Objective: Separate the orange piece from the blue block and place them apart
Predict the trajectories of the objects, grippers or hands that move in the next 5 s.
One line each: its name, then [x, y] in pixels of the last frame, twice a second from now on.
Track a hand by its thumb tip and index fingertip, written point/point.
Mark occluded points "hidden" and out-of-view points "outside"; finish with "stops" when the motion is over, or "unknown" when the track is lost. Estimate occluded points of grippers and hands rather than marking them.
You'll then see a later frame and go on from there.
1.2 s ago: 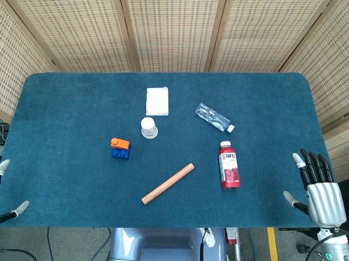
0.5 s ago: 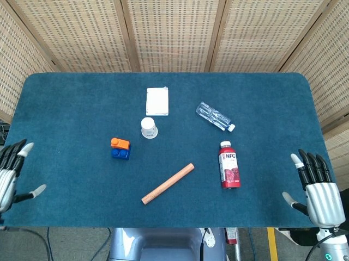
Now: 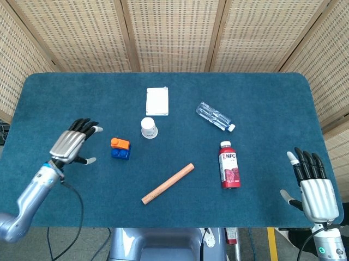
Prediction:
orange toy piece: [120, 144] [120, 144] [120, 144] [119, 141] [118, 132] [130, 126] [163, 123] [175, 123] [178, 124] [176, 126] [172, 126]
blue toy block: [121, 151] [121, 151] [121, 151] [121, 149] [126, 140] [141, 135] [174, 131] [185, 131] [188, 132] [187, 131] [191, 127]
left robot hand: [95, 159]/[102, 129] [108, 151]/[113, 130] [113, 149]/[117, 133] [115, 147]/[116, 134] [115, 139]/[113, 128] [127, 136]/[128, 123] [160, 134]/[161, 121] [172, 134]/[173, 122] [175, 135]/[176, 123] [176, 136]/[175, 125] [173, 134]/[170, 121]
right robot hand: [281, 190]/[288, 152] [281, 189]/[288, 151] [282, 188]/[289, 150] [282, 188]/[290, 150] [280, 188]/[286, 150] [272, 176]/[276, 139] [252, 160]/[253, 121] [222, 154]/[219, 115] [195, 151]/[189, 115] [194, 145]/[191, 120] [197, 141]/[195, 115]

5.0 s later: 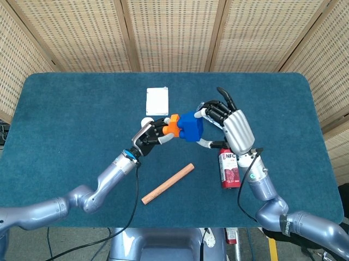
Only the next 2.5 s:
orange toy piece: [172, 126] [134, 109] [105, 125] [105, 130] [127, 127] [128, 127]
blue toy block: [191, 127] [210, 127] [209, 147] [208, 151] stops
left robot hand: [173, 134]/[170, 121] [134, 117]/[131, 104] [101, 132]/[101, 119] [87, 140]/[84, 118] [72, 147]/[61, 109] [51, 154]/[33, 113]
right robot hand: [197, 141]/[195, 115] [216, 140]/[213, 117] [215, 157]/[208, 138] [216, 157]/[206, 128] [234, 158]/[230, 120] [256, 164]/[257, 125]

